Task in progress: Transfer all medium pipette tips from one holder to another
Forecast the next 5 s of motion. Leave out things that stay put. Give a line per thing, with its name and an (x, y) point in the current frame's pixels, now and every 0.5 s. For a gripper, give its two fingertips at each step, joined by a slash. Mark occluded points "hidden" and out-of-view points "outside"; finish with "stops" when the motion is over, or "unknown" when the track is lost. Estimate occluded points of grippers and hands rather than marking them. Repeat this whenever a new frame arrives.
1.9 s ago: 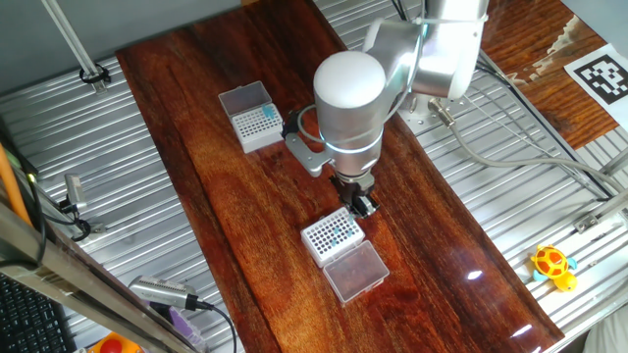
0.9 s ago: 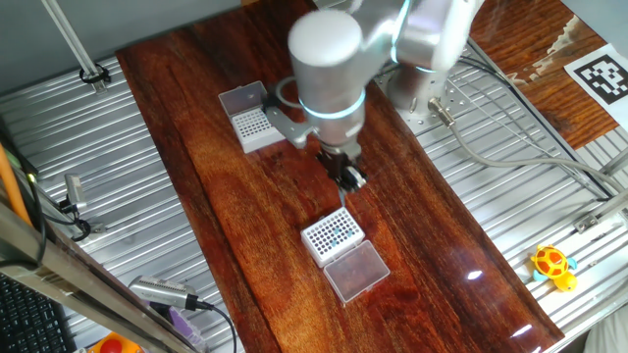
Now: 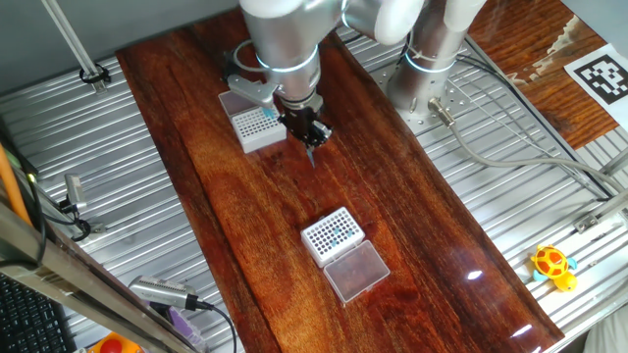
blue pipette tip: (310, 156) (308, 155) (286, 132) (276, 119) (265, 106) (253, 99) (249, 100) (252, 98) stops
gripper: (312, 147)/(311, 146) (310, 145)/(308, 145) (291, 128)/(290, 127) (270, 106)/(268, 105) (267, 103)/(265, 103) (250, 93)/(249, 93) (248, 92)/(246, 91) (253, 90)/(252, 89) stops

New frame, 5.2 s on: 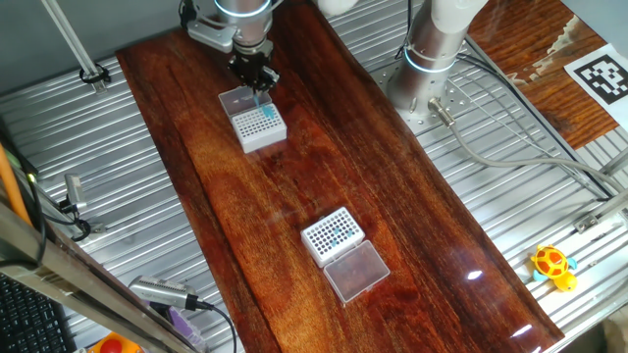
gripper: (257, 93)/(256, 92) (258, 98)/(256, 97) (260, 100)/(255, 98) (260, 112)/(259, 111) (276, 142)/(276, 142) (292, 165)/(292, 165) (292, 165)/(292, 165) (292, 165)/(292, 165) (301, 173)/(301, 173) (334, 211)/(327, 207) (346, 228)/(339, 223)

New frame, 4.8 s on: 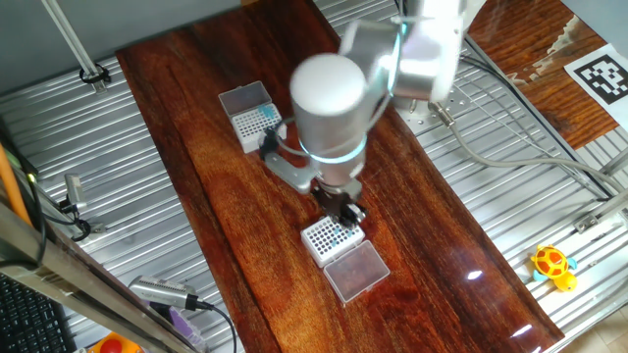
blue pipette tip: (337, 232) (337, 232) (337, 232) (337, 232) (337, 232) (341, 224) (329, 200) (312, 173) (305, 161) (297, 150) (287, 138)
gripper: (344, 225)/(337, 219) (344, 230)/(338, 224) (342, 230)/(336, 225) (340, 231)/(335, 227) (339, 228)/(337, 227) (343, 219)/(342, 218) (338, 203)/(336, 202) (315, 169)/(313, 168) (302, 147)/(300, 146) (302, 148)/(300, 147) (286, 127)/(284, 126)

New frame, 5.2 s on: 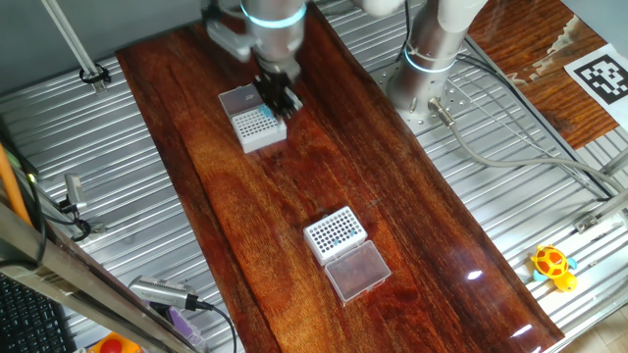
blue pipette tip: (281, 126) (268, 106) (267, 103) (268, 104) (269, 105) (269, 107) (269, 109) hidden hidden (269, 110) hidden
gripper: (277, 114)/(275, 113) (265, 102)/(263, 101) (264, 99)/(262, 98) (266, 100)/(264, 99) (268, 102)/(266, 101) (268, 105)/(266, 104) (268, 107)/(267, 106) (270, 108)/(265, 105) (275, 121)/(268, 117) (294, 150)/(288, 145) (304, 163)/(298, 158)

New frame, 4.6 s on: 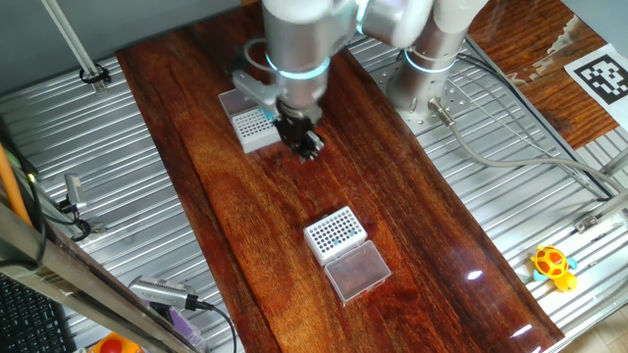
gripper: (302, 159)/(296, 154) (305, 162)/(298, 158) (326, 179)/(318, 175) (355, 210)/(347, 206) (360, 218)/(353, 213) (358, 226)/(350, 221) (358, 228)/(350, 223) (358, 231)/(351, 226) (356, 234)/(349, 229) (354, 231)/(352, 229) (360, 219)/(358, 217)

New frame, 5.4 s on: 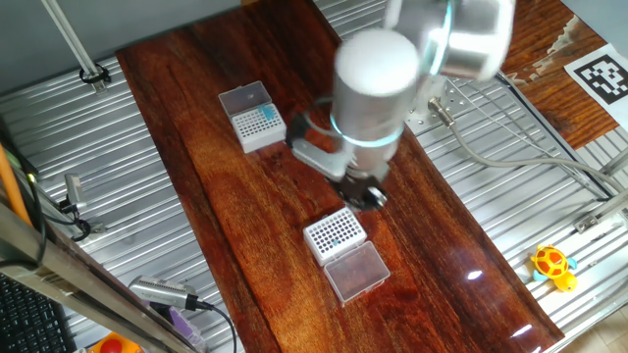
blue pipette tip: (348, 211) (329, 179) (326, 173) (310, 153) (286, 125) (268, 110) (251, 98) (251, 97) (254, 99) (257, 101) (259, 101)
gripper: (351, 203)/(349, 202) (329, 170)/(326, 169) (327, 166)/(325, 165) (313, 149)/(311, 148) (285, 117)/(283, 116) (275, 115)/(273, 114) (249, 92)/(247, 91) (248, 88)/(246, 87) (253, 93)/(251, 93) (256, 96)/(254, 95) (259, 97)/(257, 96)

